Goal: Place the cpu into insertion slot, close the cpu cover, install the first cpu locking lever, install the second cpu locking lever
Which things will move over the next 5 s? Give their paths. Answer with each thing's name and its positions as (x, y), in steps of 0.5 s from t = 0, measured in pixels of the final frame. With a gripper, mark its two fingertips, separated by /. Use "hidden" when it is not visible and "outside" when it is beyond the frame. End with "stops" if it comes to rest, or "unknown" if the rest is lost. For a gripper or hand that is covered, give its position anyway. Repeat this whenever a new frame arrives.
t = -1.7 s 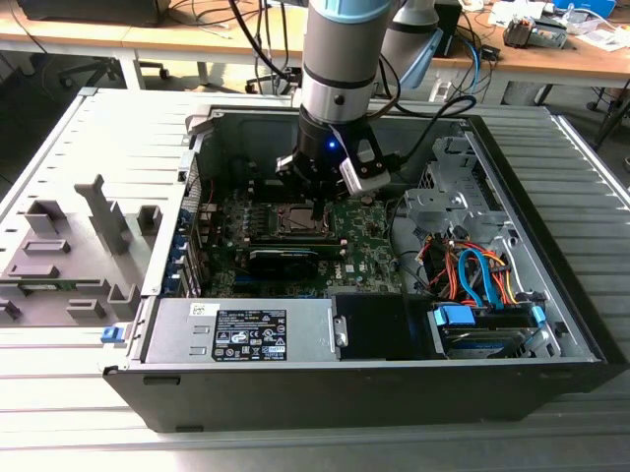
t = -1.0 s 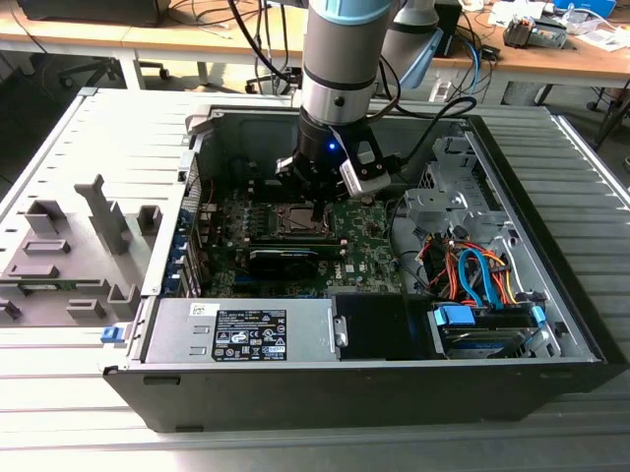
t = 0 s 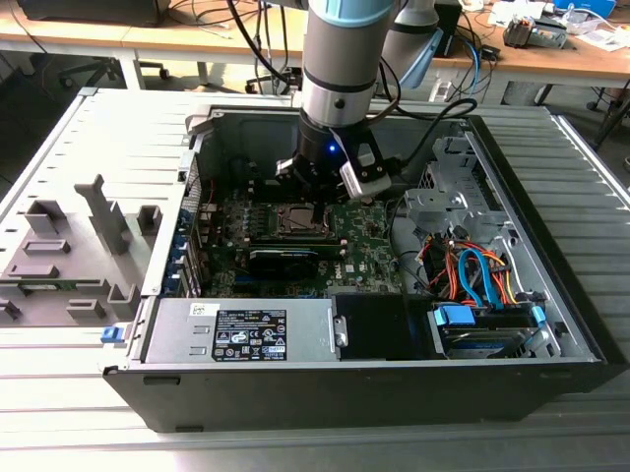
gripper: (318, 219)/(317, 219) (318, 220)/(317, 220) (318, 221)/(318, 221) (318, 221)/(318, 221) (318, 222)/(318, 222) (318, 223)/(318, 223) (318, 224)/(318, 224) (318, 226)/(318, 226) (318, 230)/(318, 230) stops

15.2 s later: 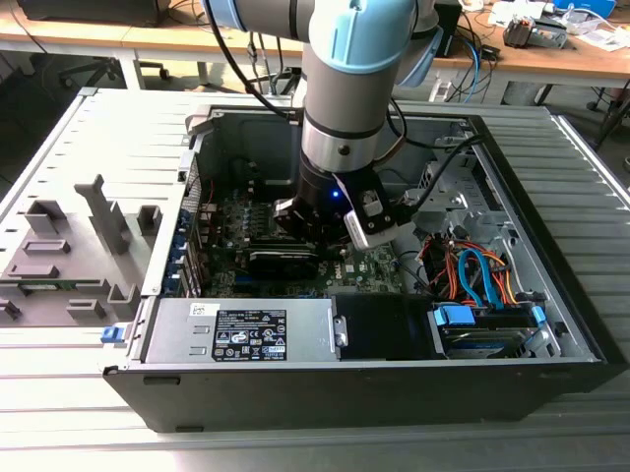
gripper: (320, 256)/(319, 256) (320, 257)/(319, 257) (320, 258)/(319, 258) (320, 258)/(319, 258) (319, 253)/(319, 253) (319, 247)/(319, 247) (318, 241)/(318, 241) (318, 234)/(318, 234) stops

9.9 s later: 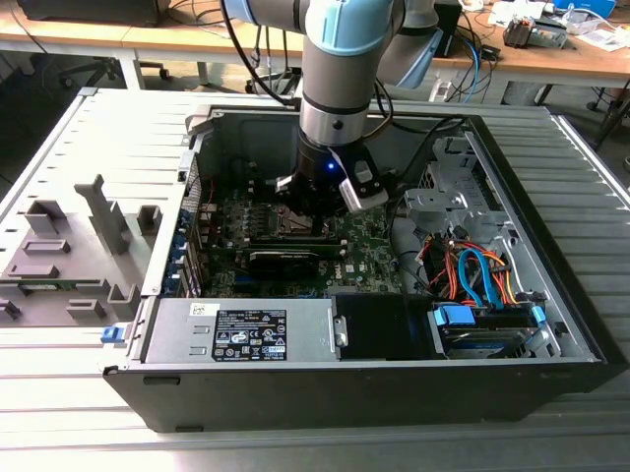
gripper: (316, 231)/(316, 231) (316, 232)/(316, 232) (316, 232)/(315, 232) (316, 233)/(315, 233) (316, 234)/(315, 234) (314, 235)/(313, 235) (308, 235)/(308, 235) (304, 236)/(303, 236) (295, 237)/(295, 237) (286, 237)/(286, 237) (278, 238)/(278, 238)

